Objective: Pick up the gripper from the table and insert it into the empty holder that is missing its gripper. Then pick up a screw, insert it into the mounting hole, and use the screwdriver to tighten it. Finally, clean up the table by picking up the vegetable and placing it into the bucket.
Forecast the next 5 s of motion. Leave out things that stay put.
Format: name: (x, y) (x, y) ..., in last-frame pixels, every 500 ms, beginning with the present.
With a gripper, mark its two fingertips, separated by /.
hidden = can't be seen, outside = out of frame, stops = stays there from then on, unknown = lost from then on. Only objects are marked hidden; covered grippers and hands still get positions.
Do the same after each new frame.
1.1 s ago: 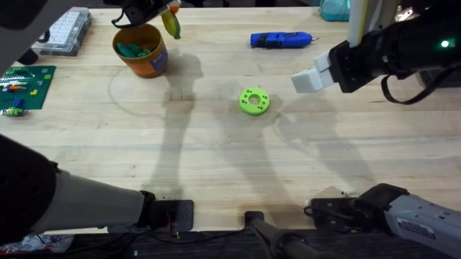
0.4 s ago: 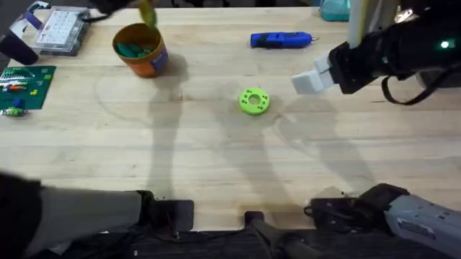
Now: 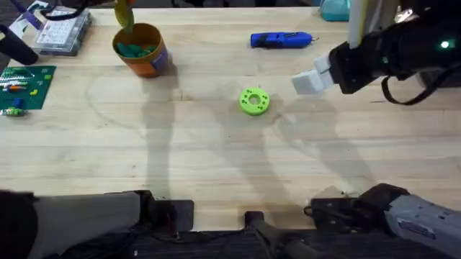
yellow and green toy corn: (125, 16) (138, 42) (139, 42) (141, 44) (147, 46) stops
robot's left gripper: outside (139, 27)/(139, 27) (140, 28)/(140, 28) (130, 29)/(150, 27) (123, 30)/(157, 26) (85, 24)/(134, 18) (60, 69)/(124, 64) (50, 96)/(119, 91) stops
robot's right gripper: (298, 80)/(335, 59) (298, 80)/(335, 60) (298, 80)/(335, 60) (296, 82)/(332, 62) (296, 83)/(331, 63) (305, 78)/(343, 58) (358, 55)/(411, 45) (362, 49)/(416, 42) stops

